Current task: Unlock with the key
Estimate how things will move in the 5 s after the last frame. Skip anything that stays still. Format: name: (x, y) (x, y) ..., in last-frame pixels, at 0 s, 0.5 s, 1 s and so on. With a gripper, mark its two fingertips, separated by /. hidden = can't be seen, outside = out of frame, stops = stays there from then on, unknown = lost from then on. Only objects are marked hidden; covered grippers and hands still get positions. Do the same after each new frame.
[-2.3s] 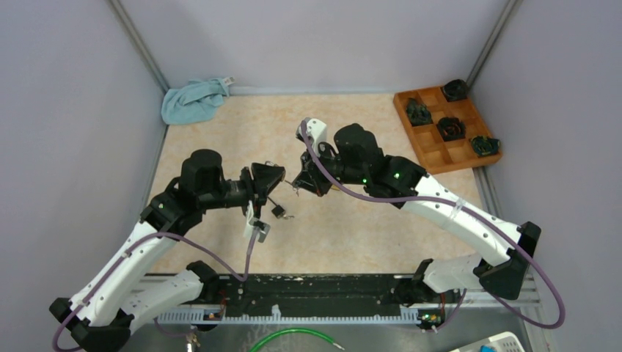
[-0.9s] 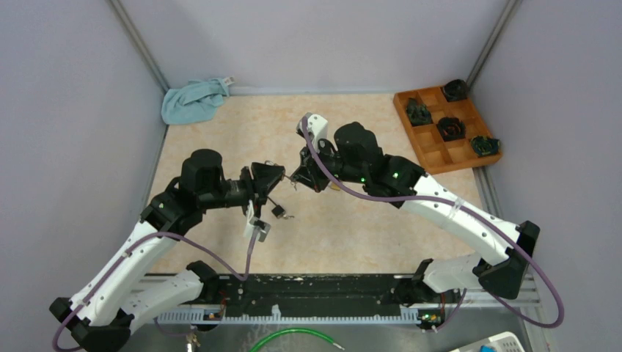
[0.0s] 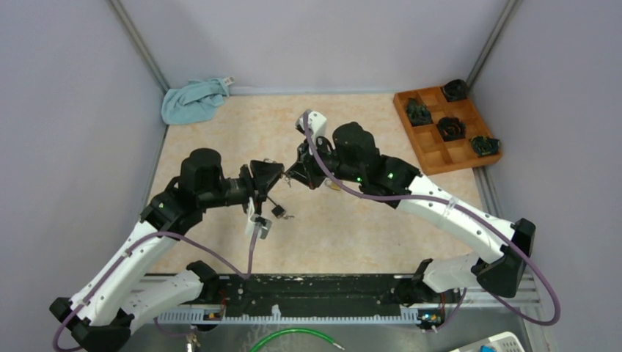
brass padlock: (276, 168) (275, 166) (276, 166) (277, 168) (287, 179) (290, 187) (288, 193) (285, 198) (286, 196) stops
small silver keys on a ring: (288, 178) (286, 175) (286, 175) (288, 178) hidden hidden hidden (299, 204) (300, 200) stops
robot's left gripper: (283, 168)/(280, 177) (282, 166)/(279, 176) (283, 164)/(281, 174) (283, 163)/(281, 173) (285, 158)/(281, 193) (290, 183)/(287, 206) (289, 197)/(289, 201) (289, 199)/(288, 203) (289, 195)/(289, 198) (291, 193)/(291, 196) (291, 197)/(291, 201)
robot's right gripper: (285, 172)/(286, 172) (279, 170)/(286, 164) (279, 173)/(292, 160) (276, 168)/(277, 167) (294, 183)/(295, 181) (295, 190)/(295, 188) (290, 199)/(290, 197) (291, 200)/(297, 180) (303, 196)/(308, 177) (295, 197)/(298, 185) (291, 197)/(292, 195)

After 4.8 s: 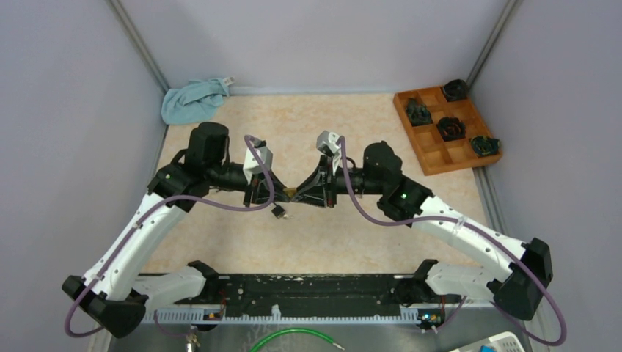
robot's left gripper: (291, 195)/(291, 198) (290, 201)/(290, 205) (290, 204)/(289, 207) (290, 202)/(290, 205) (290, 201)/(290, 204) (290, 200)/(290, 203) (289, 201)/(288, 204) (283, 195)/(283, 199) (280, 185)/(280, 189) (283, 177)/(283, 180) (291, 189)/(290, 192)
robot's right gripper: (292, 195)/(292, 193) (289, 202)/(290, 200) (299, 196)/(302, 185) (303, 196)/(304, 192) (300, 196)/(301, 196) (300, 195)/(300, 195) (295, 195)/(295, 195) (290, 191)/(290, 191) (288, 186)/(288, 186) (290, 186)/(297, 179) (291, 197)/(295, 185)

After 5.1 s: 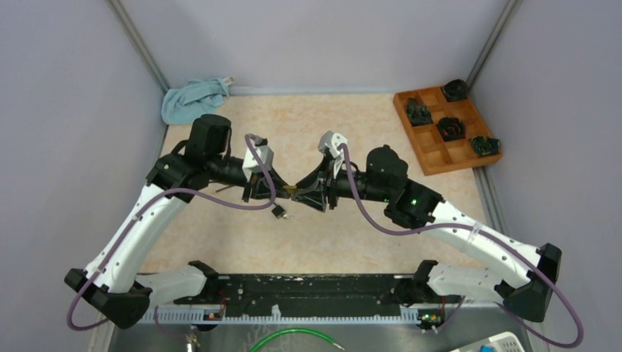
brass padlock: (287, 190) (285, 191) (285, 193) (286, 193) (285, 190) (291, 187) (299, 187) (302, 191) stops
robot's left gripper: (291, 191)/(290, 194) (291, 194)/(290, 197) (282, 175)/(281, 197) (278, 183)/(277, 195) (275, 182)/(275, 183) (275, 172)/(271, 193) (264, 163)/(265, 187) (263, 162)/(266, 187) (264, 160)/(268, 186) (266, 162)/(269, 192) (268, 166)/(271, 194)
robot's right gripper: (291, 196)/(294, 186) (288, 190)/(289, 189) (290, 190)/(291, 189) (290, 190)/(291, 189) (287, 187)/(288, 187) (296, 185)/(297, 185) (301, 186)/(302, 186) (301, 190)/(308, 191) (314, 177)/(330, 176) (346, 184)/(360, 183) (361, 196)/(370, 196)

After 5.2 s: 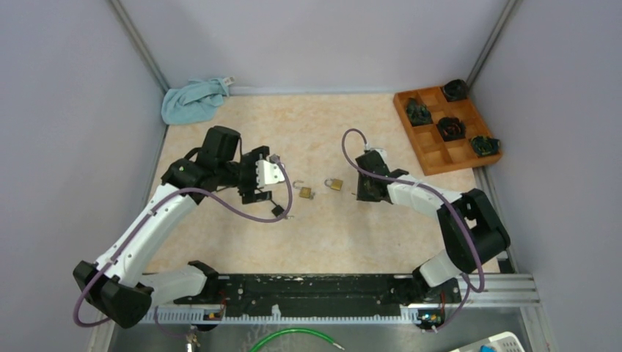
small silver keys on a ring: (358, 195) (358, 195) (358, 196) (358, 196) hidden (358, 195) hidden hidden (356, 195) (340, 187) (311, 185)
robot's left gripper: (268, 166)/(270, 194) (267, 167)/(269, 195) (265, 166)/(268, 195) (265, 166)/(267, 195) (266, 167)/(268, 196) (266, 168)/(267, 196) (267, 169)/(268, 197) (267, 169)/(268, 197) (267, 169)/(268, 198) (274, 183)/(279, 213) (286, 189)/(289, 210)
robot's right gripper: (360, 196)/(366, 197) (361, 195)/(364, 195) (361, 193)/(362, 193) (361, 194)/(363, 195) (358, 190)/(364, 191) (354, 190)/(362, 193) (353, 194)/(362, 198) (355, 192)/(360, 195) (360, 194)/(360, 194) (334, 180)/(335, 180) (313, 186)/(313, 185)

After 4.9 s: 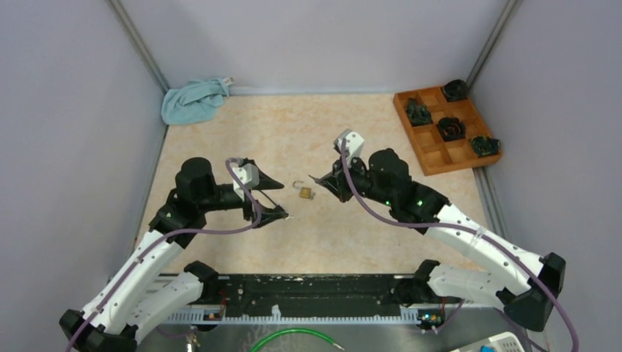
small silver keys on a ring: (315, 180) (300, 199) (288, 220) (300, 188) (292, 179) (285, 171) (286, 174) (288, 180) (290, 188) (291, 206) (291, 214)
robot's left gripper: (284, 187)/(288, 212) (290, 199)/(290, 215) (282, 189)/(282, 207) (274, 180)/(276, 196) (273, 166)/(280, 185) (280, 165)/(288, 182) (281, 165)/(288, 178) (283, 168)/(283, 168) (291, 190)/(291, 190) (292, 214)/(292, 214) (290, 219)/(290, 219)
robot's right gripper: (319, 180)/(320, 179) (307, 197)/(307, 197) (305, 201)/(305, 201) (304, 176)/(304, 175) (295, 171)/(296, 171) (286, 163)/(286, 163) (282, 162)/(282, 162) (281, 163)/(282, 163) (285, 171)/(296, 168) (297, 197)/(301, 188) (289, 209)/(291, 199)

